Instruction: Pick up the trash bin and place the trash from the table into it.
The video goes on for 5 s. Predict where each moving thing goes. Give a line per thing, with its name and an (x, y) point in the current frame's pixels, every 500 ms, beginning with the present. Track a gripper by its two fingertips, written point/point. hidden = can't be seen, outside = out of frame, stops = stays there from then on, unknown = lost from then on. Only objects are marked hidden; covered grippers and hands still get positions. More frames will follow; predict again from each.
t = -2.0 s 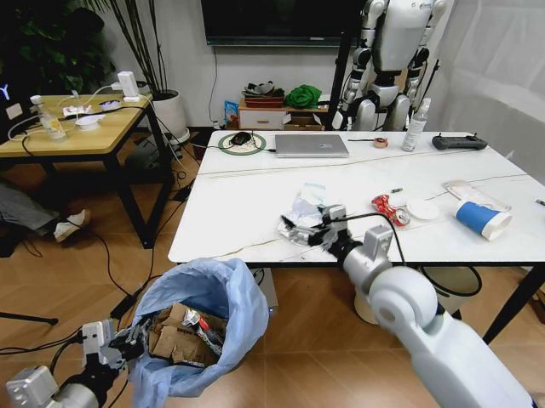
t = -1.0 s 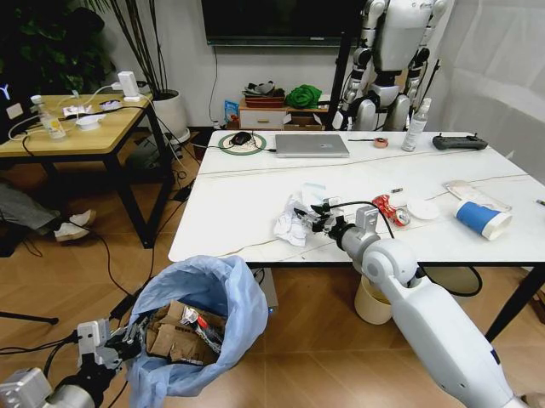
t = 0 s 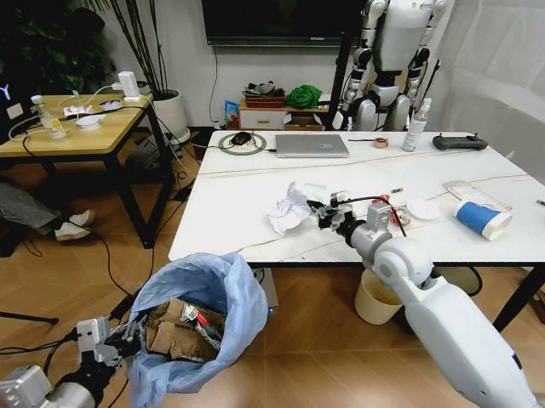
crumpled white paper: (290, 210) (278, 199) (220, 237) (173, 288) (189, 333) (198, 339) (198, 338) (196, 337) stops
pale blue face mask: (319, 196) (319, 196) (319, 196) (319, 196) (319, 196) (319, 196) (317, 196) (315, 196) (313, 196) (303, 182) (216, 226)
robot's right gripper: (310, 202)/(310, 203) (298, 188)/(298, 188) (255, 191)/(255, 191) (198, 269)/(198, 269) (217, 272)/(204, 282) (316, 195)/(288, 202) (338, 185)/(312, 188) (329, 195)/(309, 197) (321, 198)/(315, 199) (309, 183)/(309, 183) (224, 224)/(224, 225)

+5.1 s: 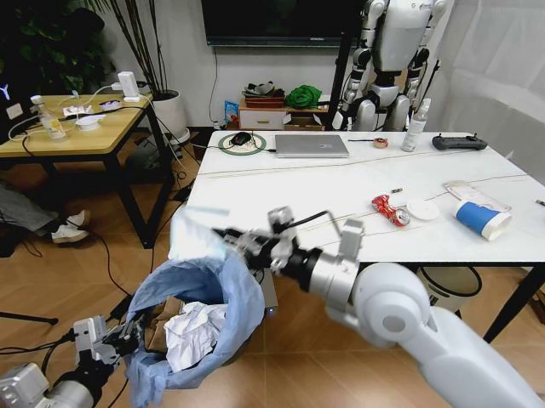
trash bin with blue liner: (196, 321) (197, 321) (197, 331) (198, 333) (199, 336) (199, 332) (201, 333) (202, 333) (205, 336) (211, 343) (217, 349)
crumpled white paper: (194, 334) (195, 336) (197, 345) (198, 348) (200, 351) (200, 347) (201, 347) (203, 347) (206, 349) (212, 356) (217, 362)
pale blue face mask: (198, 235) (176, 286) (183, 291) (177, 305) (174, 327) (182, 327) (192, 319) (202, 311) (211, 309) (218, 316) (224, 322)
robot's left gripper: (147, 308)/(147, 308) (147, 310)/(148, 310) (148, 317)/(148, 317) (148, 319)/(148, 319) (151, 318)/(151, 317) (151, 317)/(151, 317) (150, 317)/(151, 317) (151, 320)/(151, 320) (156, 313)/(156, 313) (164, 309)/(165, 309) (172, 330)/(173, 330)
robot's right gripper: (212, 240)/(211, 240) (194, 282)/(194, 282) (205, 279)/(197, 283) (221, 284)/(194, 301) (224, 288)/(191, 312) (224, 278)/(191, 310) (251, 264)/(221, 294) (260, 255)/(230, 281) (377, 194)/(342, 198) (455, 230)/(414, 230) (462, 269)/(421, 267)

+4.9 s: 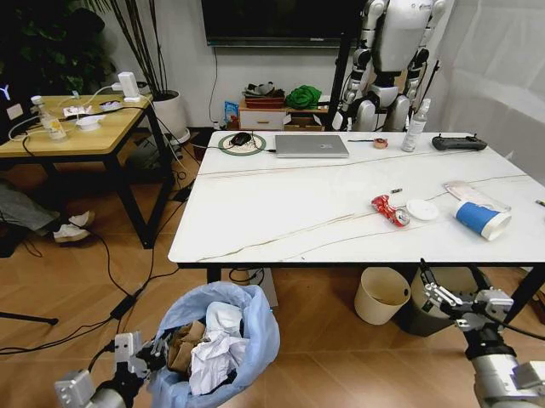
trash bin with blue liner: (216, 349) (218, 349) (220, 348) (223, 347) (223, 347) (219, 348) (210, 350) (203, 347) stops
crumpled white paper: (217, 361) (219, 363) (221, 363) (224, 362) (225, 362) (220, 364) (212, 369) (206, 367) (205, 365) stops
pale blue face mask: (224, 321) (225, 323) (227, 323) (230, 322) (230, 322) (226, 324) (217, 327) (210, 324) stops
crushed red soda can: (391, 211) (387, 211) (364, 211) (318, 211) (291, 211) stops
white plastic cup lid: (422, 209) (418, 210) (396, 210) (351, 210) (324, 209) (329, 209) stops
small black battery: (397, 190) (393, 191) (372, 191) (333, 191) (309, 190) (313, 190) stops
robot's left gripper: (173, 327)/(173, 327) (175, 333)/(175, 333) (177, 331)/(177, 331) (179, 331)/(180, 331) (180, 331)/(180, 331) (175, 331)/(175, 331) (161, 338)/(161, 338) (155, 337)/(155, 337) (154, 337)/(154, 336) stops
robot's right gripper: (468, 266)/(426, 264) (450, 271)/(413, 268) (447, 268)/(411, 265) (445, 266)/(410, 263) (443, 262)/(408, 261) (418, 216)/(384, 216) (367, 198)/(338, 201) (329, 224)/(304, 229) (320, 221)/(295, 224) (313, 217)/(288, 220) (301, 214)/(284, 216)

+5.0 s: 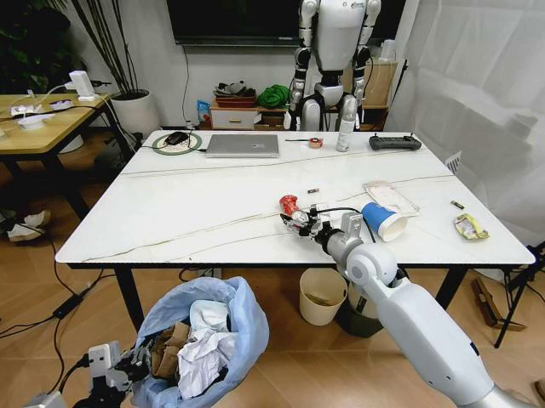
crumpled white paper: (205, 362) (206, 360) (207, 358) (207, 356) (206, 355) (209, 357) (208, 357) (210, 353) stops
crushed red soda can: (294, 210) (294, 211) (262, 218) (214, 248) (196, 291) (216, 314) (221, 321) (222, 317) stops
white plastic cup lid: (329, 209) (329, 209) (329, 209) (329, 209) (329, 209) (329, 209) (329, 209) (329, 209) (328, 209) (325, 208) (307, 205)
robot's right gripper: (301, 214)/(284, 216) (302, 217)/(291, 219) (283, 204)/(271, 206) (214, 270)/(200, 279) (205, 290)/(191, 302) (220, 280)/(192, 304) (295, 214)/(267, 221) (329, 198)/(302, 208) (325, 206)/(300, 215) (322, 211)/(308, 217) (314, 214)/(313, 214)

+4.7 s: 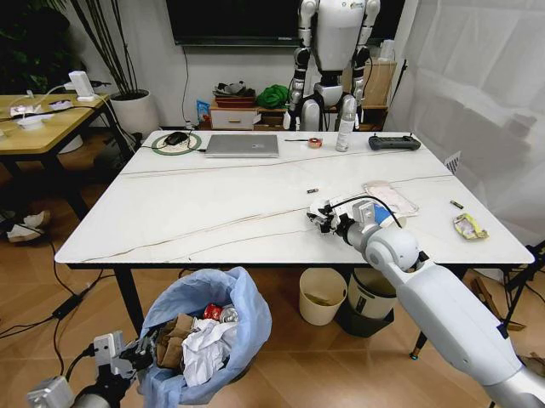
white plastic cup lid: (324, 208) (296, 203) (218, 252) (180, 296) (194, 304) (207, 306) stops
robot's right gripper: (319, 213)/(310, 216) (302, 207)/(302, 207) (191, 270)/(190, 270) (178, 294)/(174, 298) (205, 279)/(187, 296) (235, 233)/(207, 252) (311, 177)/(284, 180) (322, 187)/(294, 189) (331, 185)/(303, 187) (331, 189)/(305, 191) (338, 190)/(311, 192)

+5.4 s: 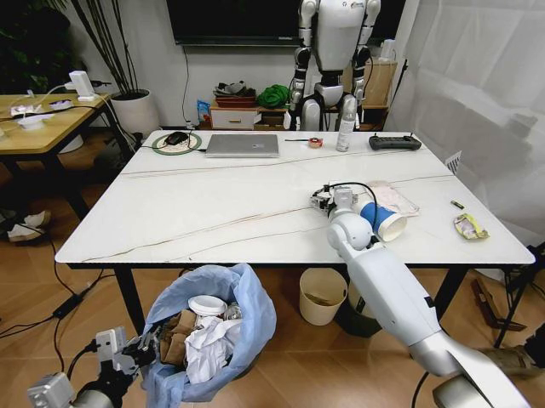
small black battery: (319, 191) (320, 192) (318, 192) (321, 192) (322, 190) (254, 190) (173, 278) hidden (215, 294) (219, 292) (218, 290)
robot's left gripper: (162, 320)/(162, 320) (163, 321)/(163, 320) (162, 321)/(162, 321) (161, 321)/(161, 321) (161, 319)/(161, 319) (161, 320)/(161, 320) (159, 317)/(160, 317) (161, 316)/(161, 316) (166, 314)/(166, 314) (168, 311)/(168, 310) (167, 309)/(167, 309)
robot's right gripper: (346, 194)/(318, 196) (342, 191)/(315, 192) (334, 193)/(310, 193) (330, 193)/(320, 193) (323, 190)/(323, 190) (240, 210)/(240, 210) (187, 284)/(187, 284) (215, 267)/(199, 280) (302, 204)/(273, 212) (370, 210)/(336, 214) (393, 221)/(356, 222)

